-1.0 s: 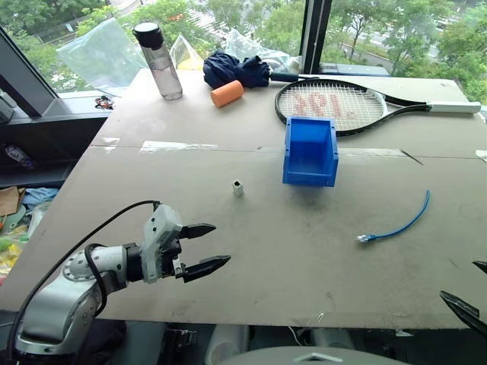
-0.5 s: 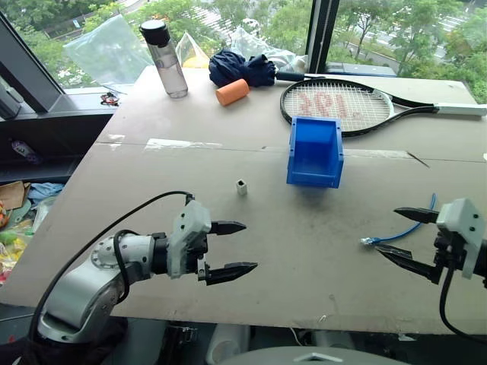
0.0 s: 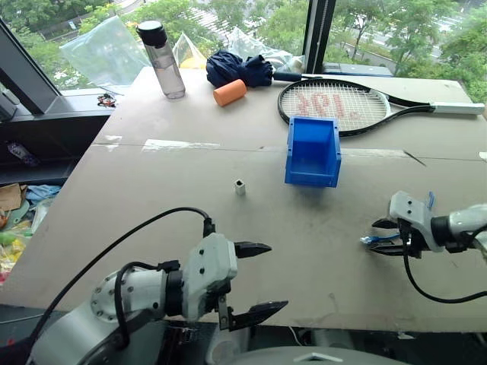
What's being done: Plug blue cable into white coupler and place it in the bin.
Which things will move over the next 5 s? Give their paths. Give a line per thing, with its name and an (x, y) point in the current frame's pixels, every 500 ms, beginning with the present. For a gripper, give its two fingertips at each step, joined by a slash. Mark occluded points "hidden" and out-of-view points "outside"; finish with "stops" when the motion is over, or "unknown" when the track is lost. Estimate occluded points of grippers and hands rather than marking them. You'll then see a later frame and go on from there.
blue network cable: (404, 227) (374, 229) (349, 221) (340, 221) (340, 221) (338, 221) (343, 207) (355, 183) (357, 186) (358, 181) (357, 172)
white coupler: (240, 188) (240, 188) (240, 188) (240, 188) (240, 188) (240, 188) hidden hidden hidden (242, 189) (254, 195)
left gripper: (272, 249)/(288, 302) (266, 240)/(286, 290) (259, 223)/(276, 263) (252, 198)/(264, 226) (284, 203)/(292, 233) (293, 221)/(296, 232) (303, 218)/(305, 222) (310, 205)/(311, 208) (264, 181)/(276, 197) (239, 180)/(256, 196) (258, 193)/(263, 200)
right gripper: (371, 225)/(369, 249) (339, 236)/(338, 243) (320, 223)/(316, 240) (323, 215)/(312, 246) (354, 239)/(335, 264) (356, 245)/(333, 264) (329, 221)/(313, 231) (310, 195)/(307, 198) (312, 196)/(309, 200) (310, 194)/(306, 198) (307, 194)/(302, 199)

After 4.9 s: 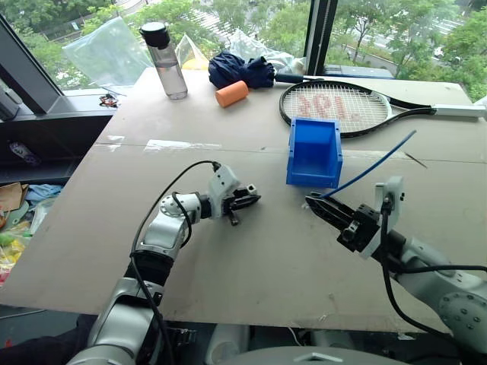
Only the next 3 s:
blue network cable: (362, 173) (334, 170) (305, 167) (301, 167) (282, 167) (329, 128) (334, 122)
white coupler: (252, 192) (264, 207) (276, 221) (279, 224) (279, 224) (294, 180) (299, 160)
left gripper: (255, 190)/(261, 197) (268, 204)/(273, 212) (281, 217)/(285, 228) (284, 220)/(288, 231) (283, 220)/(288, 231) (255, 189)/(267, 209) (254, 172)/(270, 194)
right gripper: (310, 192)/(305, 197) (296, 200)/(292, 206) (281, 207)/(278, 215) (281, 210)/(279, 218) (278, 212)/(276, 220) (298, 163)/(294, 169) (314, 138)/(311, 142)

